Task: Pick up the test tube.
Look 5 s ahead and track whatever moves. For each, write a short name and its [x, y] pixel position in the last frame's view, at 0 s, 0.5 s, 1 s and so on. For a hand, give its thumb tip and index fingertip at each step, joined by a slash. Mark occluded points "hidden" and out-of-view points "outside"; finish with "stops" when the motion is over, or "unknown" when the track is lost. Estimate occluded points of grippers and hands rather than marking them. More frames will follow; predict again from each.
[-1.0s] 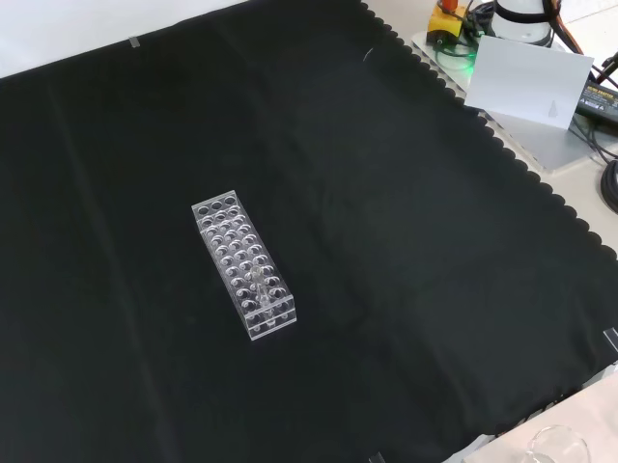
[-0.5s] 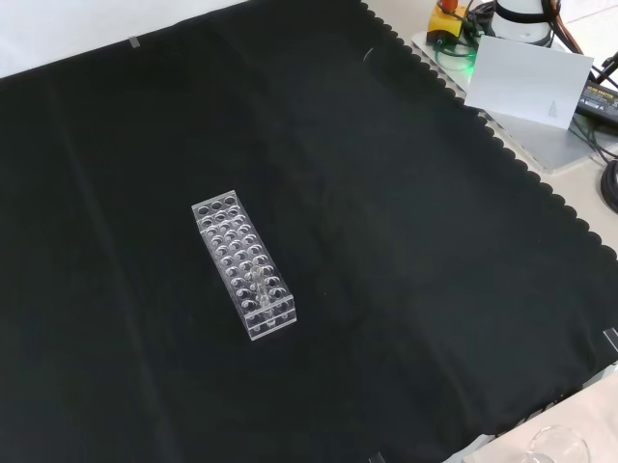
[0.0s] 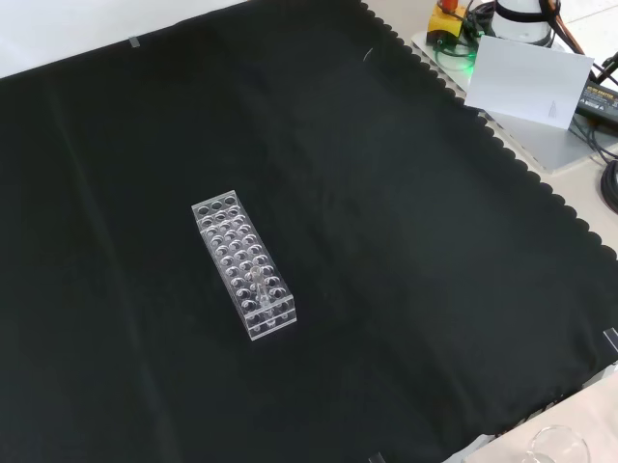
white five-fingered robot hand: outside outside outside outside outside [337, 69]/[252, 76] [329, 142]/[246, 162] [318, 195]/[238, 223] [306, 244]/[231, 278] [291, 267]/[220, 302] [274, 251]/[206, 280]

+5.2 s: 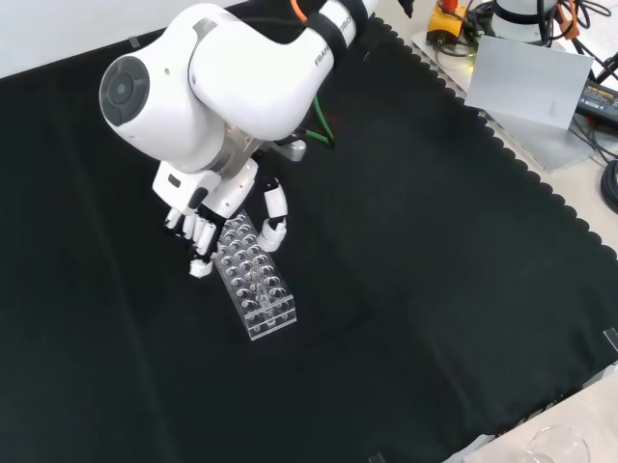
clear test tube: [264, 298] [264, 298] [267, 300] [267, 300] [271, 303] [274, 303] [277, 302] [277, 298] [273, 288] [271, 274] [272, 261]
white five-fingered robot hand: [267, 245]/[201, 271] [297, 255]/[236, 284] [301, 262]/[244, 290] [298, 263]/[250, 285] [301, 272]/[259, 289] [297, 276]/[262, 288] [290, 278]/[264, 285] [282, 274]/[263, 280] [276, 264]/[258, 272] [276, 248]/[259, 257] [279, 233]/[261, 241]

